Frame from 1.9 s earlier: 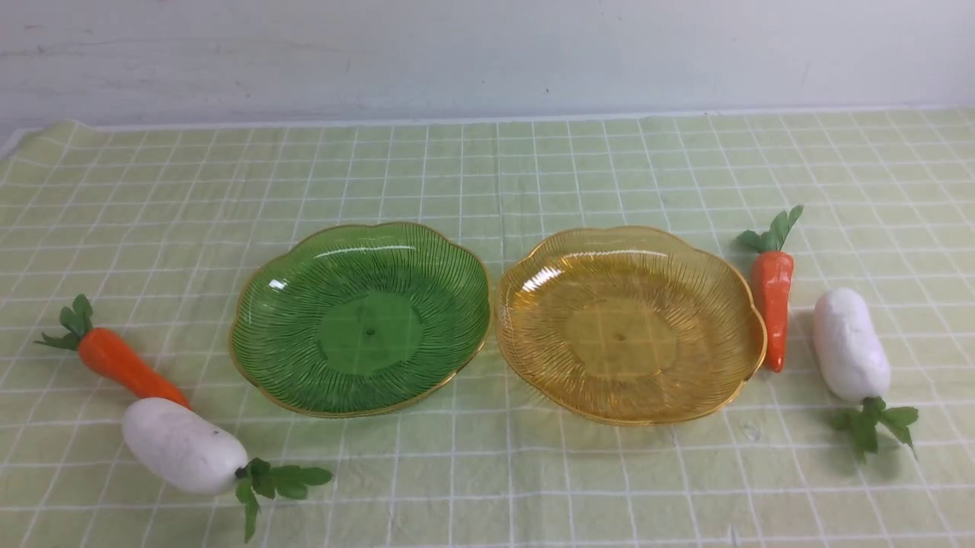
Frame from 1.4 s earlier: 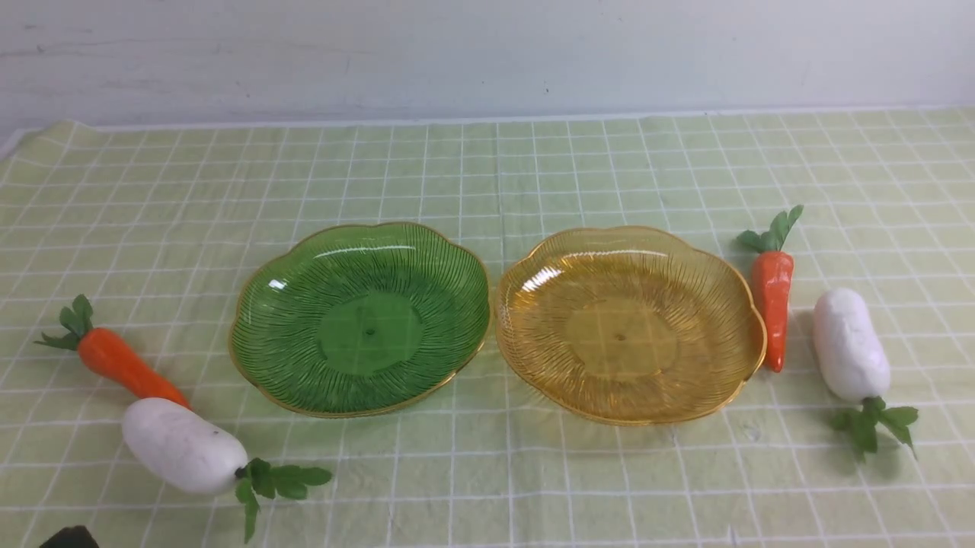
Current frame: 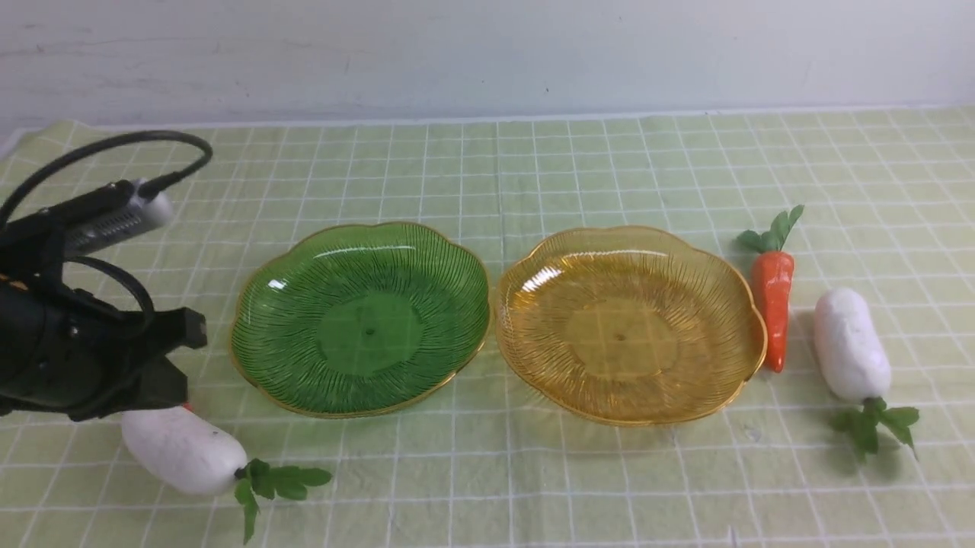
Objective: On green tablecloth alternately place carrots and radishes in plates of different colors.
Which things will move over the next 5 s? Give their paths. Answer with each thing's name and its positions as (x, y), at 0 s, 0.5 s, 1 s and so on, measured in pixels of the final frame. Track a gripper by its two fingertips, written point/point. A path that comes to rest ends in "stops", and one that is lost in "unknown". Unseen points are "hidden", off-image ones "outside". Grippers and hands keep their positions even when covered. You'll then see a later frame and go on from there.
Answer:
white radish with leaves: (198, 454) (199, 457) (202, 444) (334, 362) (555, 290) (599, 313) (607, 320) (609, 319) (597, 321) (606, 322) (608, 323)
white radish with leaves: (856, 361) (856, 361) (856, 361) (856, 361) (855, 361) (833, 313) (765, 256) (678, 301) (665, 323) stops
orange carrot with leaves: (120, 362) (120, 362) (120, 362) hidden (120, 362) (120, 362) (120, 362) (120, 362) (120, 362) (104, 327) (304, 249)
robot's left gripper: (187, 395)/(187, 395) (117, 419)/(176, 393) (152, 471)/(198, 446) (308, 290)/(346, 272) (577, 257)/(616, 254) (576, 284)/(625, 287) (442, 211)/(450, 210) (74, 271)/(74, 271) (74, 359)/(133, 338) (93, 381)/(121, 372) (320, 220)/(345, 220)
robot's right gripper: outside outside outside outside (839, 327)/(902, 337) (826, 318)/(875, 327) (709, 233)/(753, 240) (669, 254)/(724, 260) (693, 224)/(751, 219) (736, 224)/(797, 218) (789, 244)/(848, 250)

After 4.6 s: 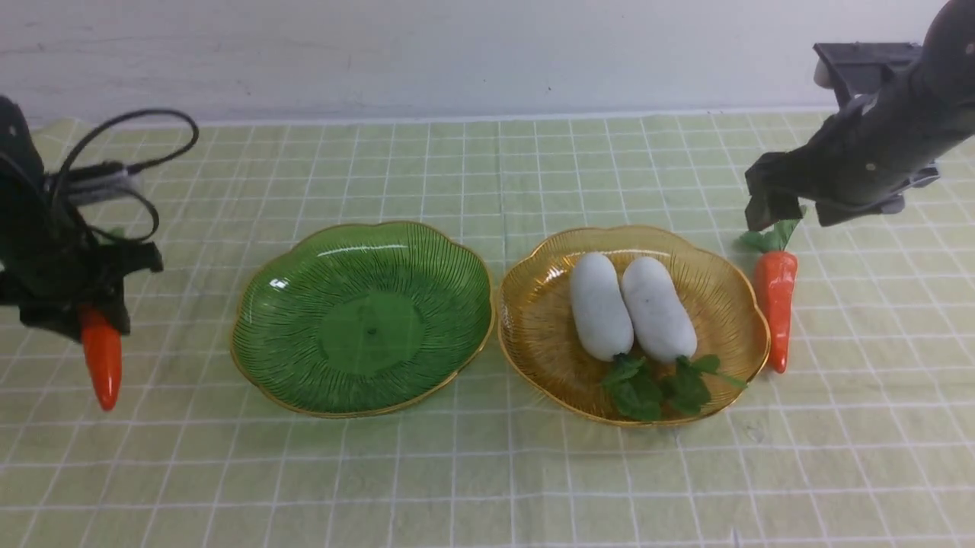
orange carrot with leaves: (101, 318) (355, 231) (359, 267) (363, 303) (362, 312) stops
orange carrot with leaves: (774, 288) (774, 288) (677, 251) (580, 214) (448, 282) (397, 321) stops
robot's left gripper: (91, 346)/(122, 338) (347, 230)/(371, 232) (329, 278)/(376, 282) (233, 177)/(233, 177) (125, 288)/(125, 288) outside outside (38, 343)/(38, 343) outside (1, 371)/(1, 371) (25, 476)/(25, 476)
robot's right gripper: (753, 223)/(813, 218) (777, 256)/(833, 264) (774, 280)/(806, 285) (623, 171)/(657, 178) (405, 243)/(451, 250) (539, 115)/(550, 114) outside outside outside stops

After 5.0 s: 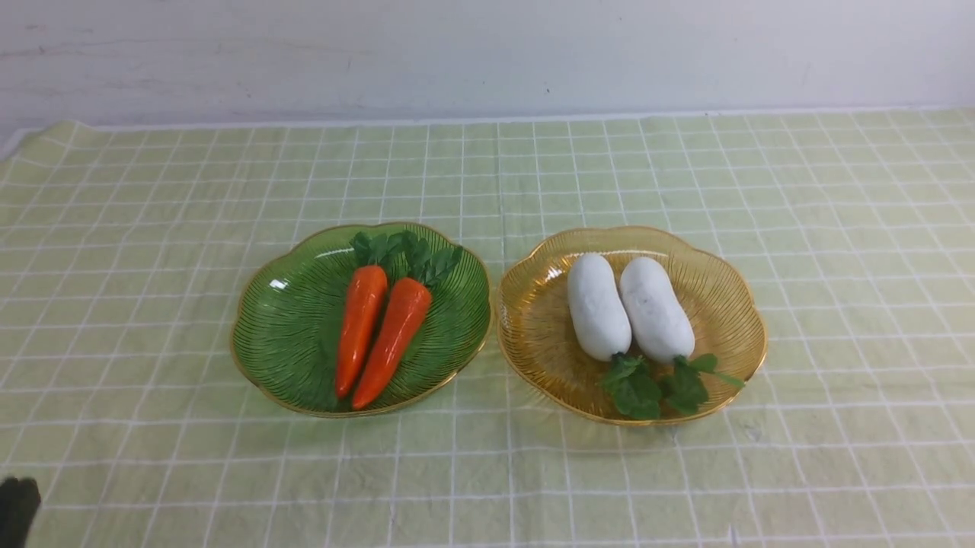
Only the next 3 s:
robot's left gripper: (25, 476)/(25, 476) outside stops

